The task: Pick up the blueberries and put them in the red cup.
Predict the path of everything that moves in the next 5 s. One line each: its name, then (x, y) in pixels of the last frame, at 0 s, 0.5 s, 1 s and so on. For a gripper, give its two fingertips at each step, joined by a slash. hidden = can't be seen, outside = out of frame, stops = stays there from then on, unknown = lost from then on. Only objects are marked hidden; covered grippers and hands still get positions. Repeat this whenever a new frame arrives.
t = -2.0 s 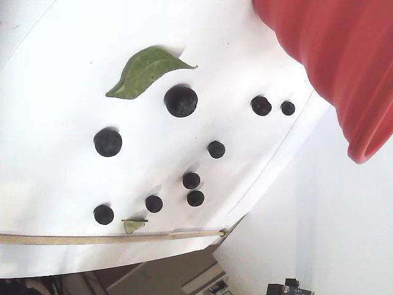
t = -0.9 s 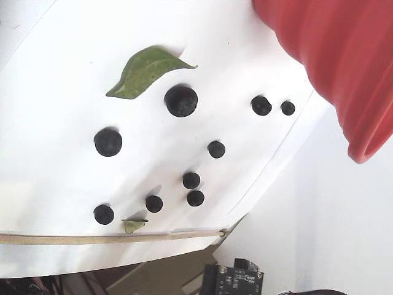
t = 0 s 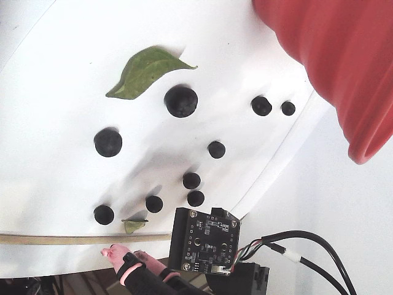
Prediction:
blueberry: (104, 214) (104, 214) (104, 214) (104, 214) (104, 214) (104, 213) (113, 212) (139, 218) (149, 244) (172, 255) (199, 262)
black gripper with pink fingertips: (113, 247)/(136, 253) (96, 235)/(121, 242) (90, 224)/(116, 231) (88, 217)/(114, 225) (89, 210)/(114, 217) (88, 209)/(113, 216) (99, 208)/(122, 215) (124, 213)/(146, 220) (134, 240)/(156, 244) (157, 252)/(179, 254) (183, 259)/(206, 259)

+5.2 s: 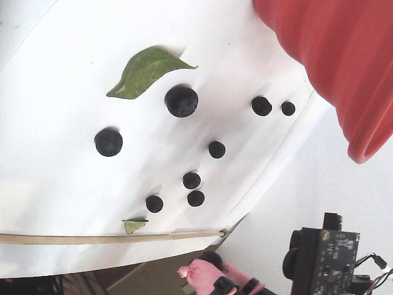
blueberry: (209, 265) (255, 244) (300, 220) (341, 194) (373, 174) hidden hidden hidden hidden hidden hidden
black gripper with pink fingertips: (194, 262)/(217, 261) (241, 242)/(263, 241) (287, 218)/(306, 218) (329, 192)/(346, 193) (363, 170)/(378, 172) outside (381, 154)/(392, 155) (372, 205)/(387, 206) (307, 266)/(322, 261) outside outside

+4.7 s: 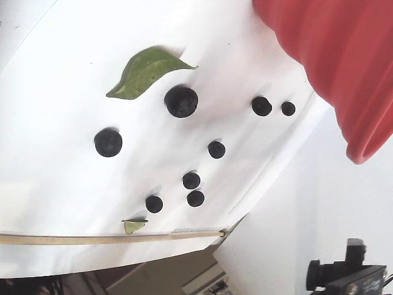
blueberry: (108, 142) (108, 142) (108, 142) (108, 142) (108, 142) (108, 142) (108, 142) (108, 142) (109, 142) (110, 141) (117, 153)
black gripper with pink fingertips: outside outside (129, 274)/(161, 267) (112, 250)/(146, 245) (101, 223)/(137, 220) (105, 182)/(146, 180) (97, 160)/(139, 159) (88, 152)/(130, 151) (83, 146)/(125, 144) (91, 131)/(131, 128) (99, 143)/(137, 140)

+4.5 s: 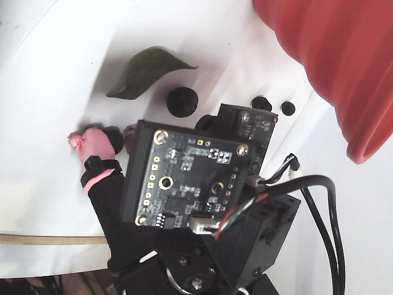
blueberry: (110, 141) (117, 153) (124, 165) (131, 177) (138, 215) (158, 228) (177, 244) (211, 246) (293, 208) (356, 183) hidden
black gripper with pink fingertips: (91, 131)/(131, 128) (99, 143)/(137, 140) (107, 154)/(143, 152) (114, 166)/(149, 163) (120, 204)/(153, 200) (140, 217)/(172, 211) (159, 232)/(190, 225) (192, 235)/(221, 226) (276, 197)/(296, 191) (335, 171)/(349, 171) outside

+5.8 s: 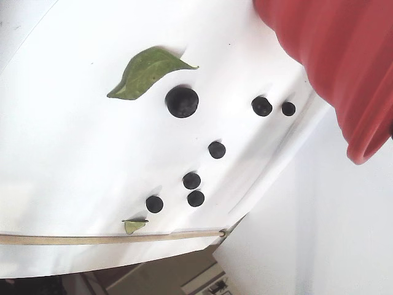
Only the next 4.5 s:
black gripper with pink fingertips: outside outside (324, 256)/(333, 247) (297, 294)/(308, 283) outside outside (143, 285)/(171, 280) (133, 259)/(165, 256) (146, 220)/(176, 221) (158, 182)/(187, 187)

